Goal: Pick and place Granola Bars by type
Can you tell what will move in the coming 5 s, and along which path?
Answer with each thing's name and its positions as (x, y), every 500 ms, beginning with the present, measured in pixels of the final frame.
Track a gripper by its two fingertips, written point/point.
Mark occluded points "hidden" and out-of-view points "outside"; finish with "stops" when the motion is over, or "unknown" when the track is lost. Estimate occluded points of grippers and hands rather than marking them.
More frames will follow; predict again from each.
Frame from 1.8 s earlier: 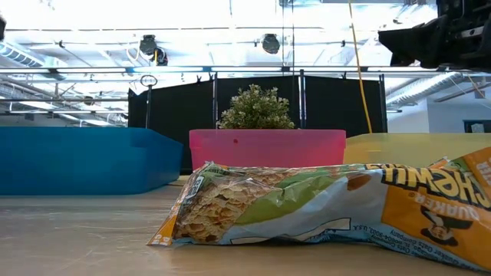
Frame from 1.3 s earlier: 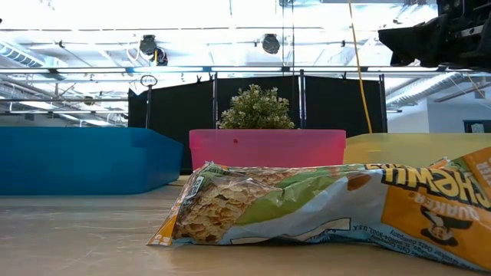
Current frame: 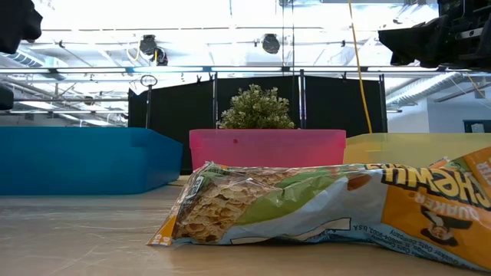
granola bar in red and blue wrapper: hidden (15, 138) hidden hidden (152, 15) (146, 85) hidden hidden hidden hidden hidden
robot's left gripper: outside outside outside outside outside (140, 105)/(138, 104) (112, 166)/(110, 166) (116, 163)/(111, 165) (170, 61)/(161, 59) (124, 11)/(124, 11) (135, 66)/(135, 66)
robot's right gripper: (382, 45)/(382, 45) (382, 45)/(382, 45) (382, 45)/(382, 45) (382, 45)/(382, 45) (382, 54)/(382, 54) (382, 60)/(382, 60) (382, 70)/(382, 70) (382, 70)/(382, 70) (382, 69)/(382, 69) (381, 68)/(381, 68) (361, 72)/(361, 72)

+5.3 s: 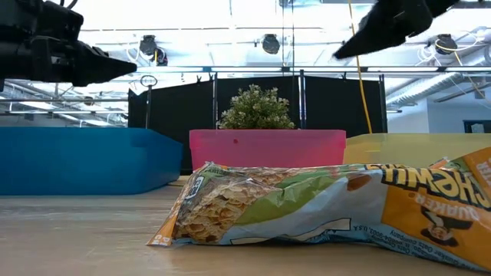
granola bar in white and yellow wrapper: hidden hidden hidden hidden hidden (387, 120) (381, 27) (407, 63) (413, 143) hidden hidden
robot's left gripper: (136, 67)/(136, 66) (134, 65)/(134, 65) (130, 67)/(129, 67) (128, 76)/(128, 76) (128, 77)/(128, 77) (127, 82)/(127, 82) stops
robot's right gripper: (335, 62)/(335, 62) (365, 105)/(346, 107) (410, 170)/(361, 159) (412, 200)/(368, 192) (410, 212)/(383, 206) (383, 143)/(371, 144) outside (391, 53)/(389, 55) (396, 146)/(395, 146) (384, 138)/(379, 138) (366, 65)/(365, 67)

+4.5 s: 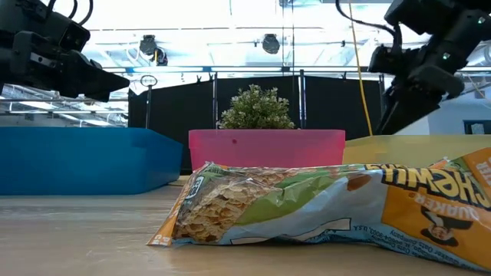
robot's left gripper: (128, 82)/(128, 82) (129, 83)/(128, 83) (129, 84)/(128, 84) (132, 94)/(132, 93) (134, 87)/(134, 86) outside (250, 67)/(242, 50) (324, 93)/(335, 75) (295, 144)/(297, 147) (287, 174)/(287, 183) (295, 190)/(293, 202)
robot's right gripper: (384, 138)/(379, 138) (366, 65)/(365, 67) (362, 66)/(362, 66) (367, 56)/(367, 56) (363, 68)/(363, 68) (359, 70)/(359, 70) (360, 75)/(360, 75) (361, 82)/(361, 82) (361, 83)/(361, 83) stops

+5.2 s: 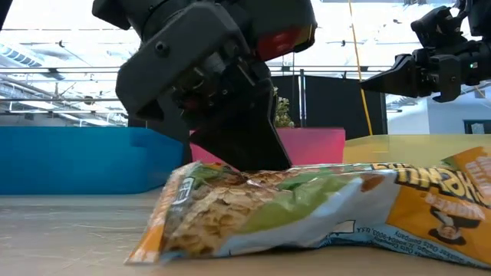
robot's left gripper: (296, 194)/(296, 198) (328, 134)/(328, 136) (278, 76)/(278, 78) (256, 146)/(256, 147) (260, 89)/(260, 95) (146, 45)/(143, 44) (137, 24)/(136, 24) (121, 42)/(121, 42) (128, 51)/(127, 50) (125, 46)/(124, 45) (126, 57)/(126, 56)
robot's right gripper: (361, 86)/(361, 86) (361, 86)/(361, 86) (362, 88)/(362, 88) (362, 90)/(362, 90) (362, 91)/(362, 91) (365, 91)/(365, 91) (363, 72)/(363, 72) (368, 67)/(368, 67) (361, 44)/(361, 44) (315, 38)/(315, 38) (297, 95)/(296, 97)

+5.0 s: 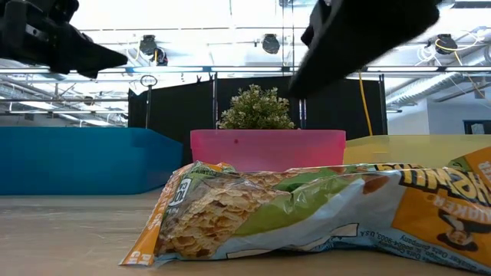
orange and blue Chewy granola bar: hidden hidden hidden hidden hidden hidden (325, 189) (307, 156) (277, 99) (265, 87) hidden
orange and blue Chewy granola bar: (330, 193) (330, 193) (332, 193) (337, 193) (341, 193) (345, 193) (360, 194) stops
robot's left gripper: (126, 57)/(126, 56) (127, 56)/(125, 55) (127, 58)/(125, 56) (126, 60)/(124, 58) (126, 63)/(124, 61) (125, 69)/(123, 67) stops
robot's right gripper: (297, 95)/(296, 97) (332, 152)/(298, 152) (337, 201)/(307, 187) (351, 253)/(323, 231) (326, 120)/(300, 125) (339, 185)/(315, 176) (356, 203)/(328, 193) (339, 184)/(337, 183) (293, 22)/(292, 23) (271, 124)/(270, 124) (269, 161)/(268, 160)

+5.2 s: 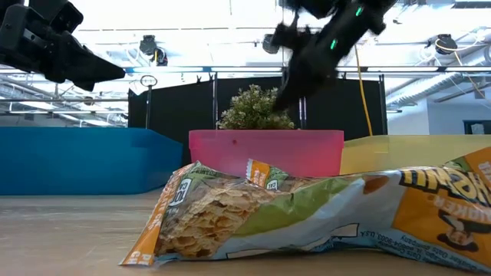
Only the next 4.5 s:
orange and blue Chewy granola bar: (328, 213) (328, 213) (328, 213) (328, 213) (328, 213) (328, 213) (322, 212) (295, 208) (278, 122) (245, 35)
robot's left gripper: (124, 70)/(122, 69) (124, 73)/(122, 71) (125, 72)/(123, 70) (137, 42)/(135, 38) outside outside (282, 138)/(368, 26) (252, 219)/(277, 239) (262, 246)/(264, 249) outside
robot's right gripper: (271, 120)/(270, 120) (350, 50)/(350, 50) (385, 74)/(385, 74) (382, 91)/(382, 91) (382, 82)/(382, 82) (390, 77)/(390, 77) stops

